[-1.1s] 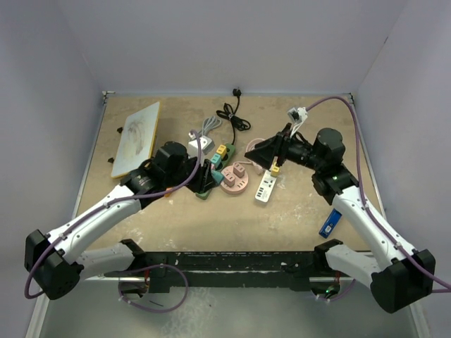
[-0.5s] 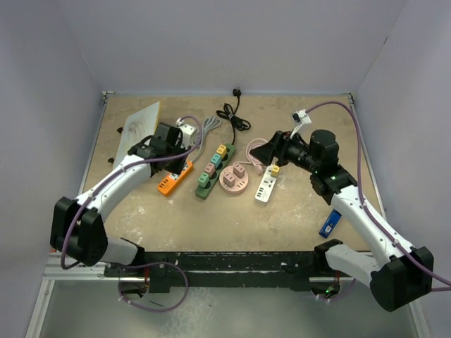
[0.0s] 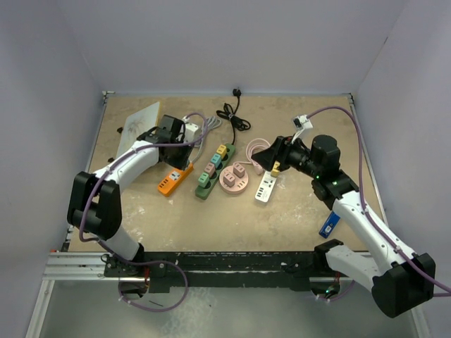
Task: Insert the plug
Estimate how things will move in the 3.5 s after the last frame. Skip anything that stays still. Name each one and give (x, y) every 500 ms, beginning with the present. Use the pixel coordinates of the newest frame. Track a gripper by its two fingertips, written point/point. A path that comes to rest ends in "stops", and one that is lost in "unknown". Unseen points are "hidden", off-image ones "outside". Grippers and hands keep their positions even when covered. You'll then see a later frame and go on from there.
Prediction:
robot's left gripper: (179, 164)/(185, 167) (180, 166)/(185, 169) (186, 167)/(192, 168) (186, 168)/(191, 170) (186, 167)/(192, 169) (182, 151)/(197, 154) (147, 160)/(165, 158) (115, 165)/(135, 160)
robot's right gripper: (253, 155)/(265, 152) (253, 155)/(265, 152) (255, 156)/(267, 153) (255, 155)/(268, 153) (256, 155)/(269, 153) (256, 157)/(269, 156) (288, 155)/(308, 157) (340, 156)/(363, 164)

